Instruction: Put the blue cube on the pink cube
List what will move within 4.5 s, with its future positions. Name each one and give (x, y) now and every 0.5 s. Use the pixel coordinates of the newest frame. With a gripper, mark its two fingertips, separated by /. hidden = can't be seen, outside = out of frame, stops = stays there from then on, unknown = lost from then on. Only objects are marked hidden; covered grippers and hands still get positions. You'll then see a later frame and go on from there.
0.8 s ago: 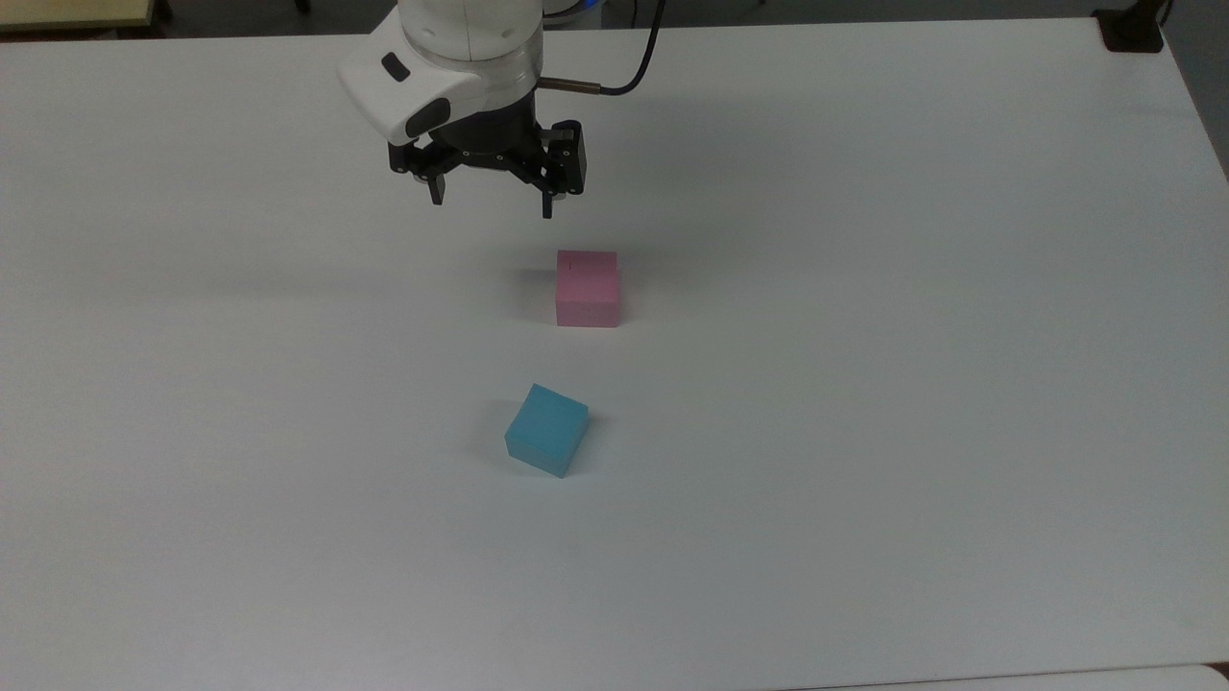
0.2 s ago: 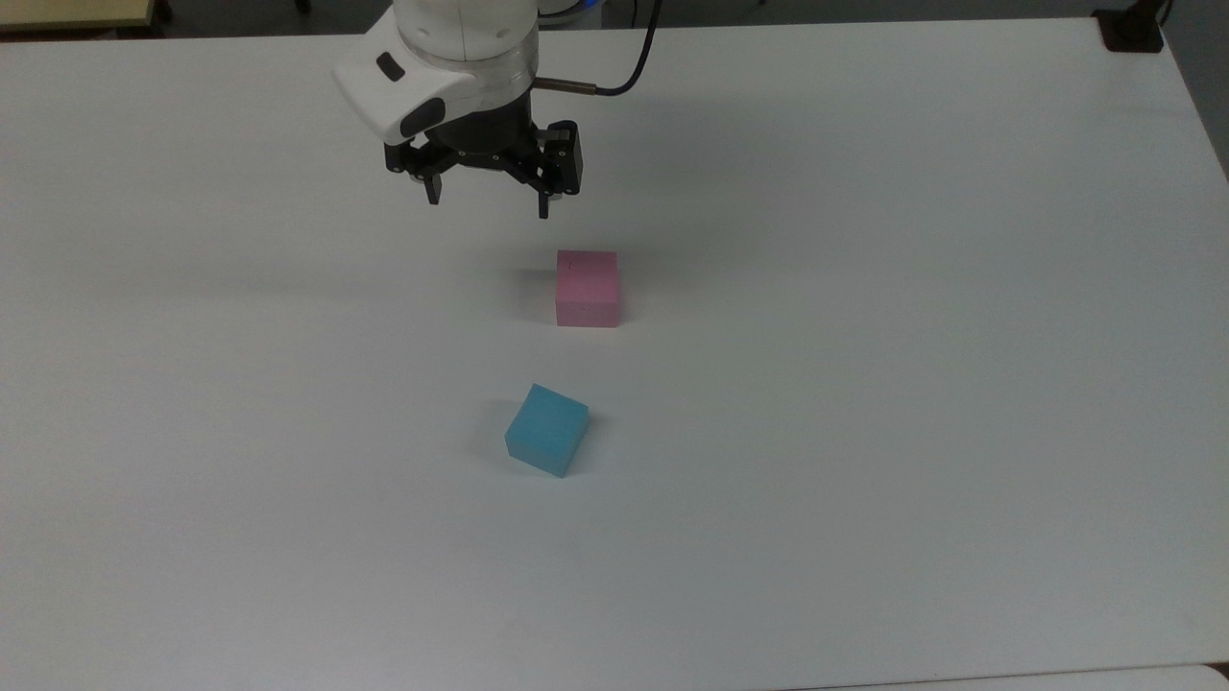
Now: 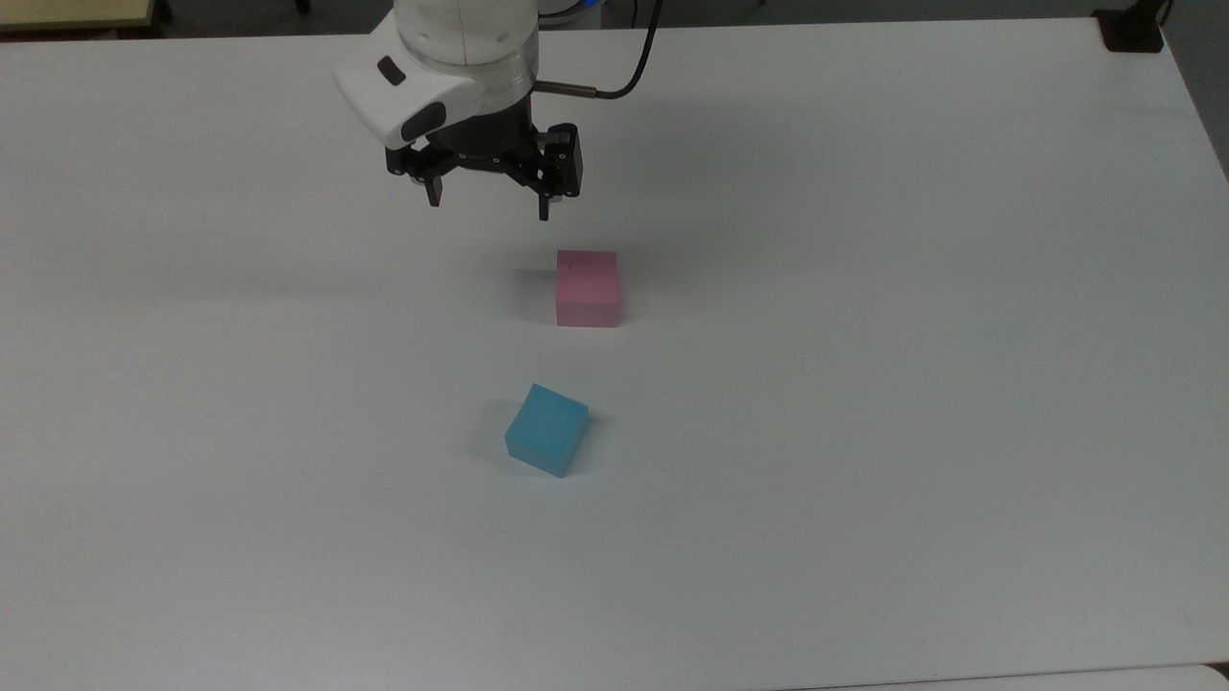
blue cube: (547, 430) (547, 430) (549, 430) (544, 428) (543, 429) (531, 436) (546, 347) (563, 277) (576, 267) (578, 267)
gripper: (439, 199)/(537, 212) (465, 317)/(550, 343) (497, 387)/(572, 420) (502, 390)/(578, 423) (522, 403)/(601, 433) (513, 430)/(563, 448) (523, 347)/(576, 360) (541, 266)/(593, 277) (550, 255)/(632, 271) (536, 237)/(624, 259)

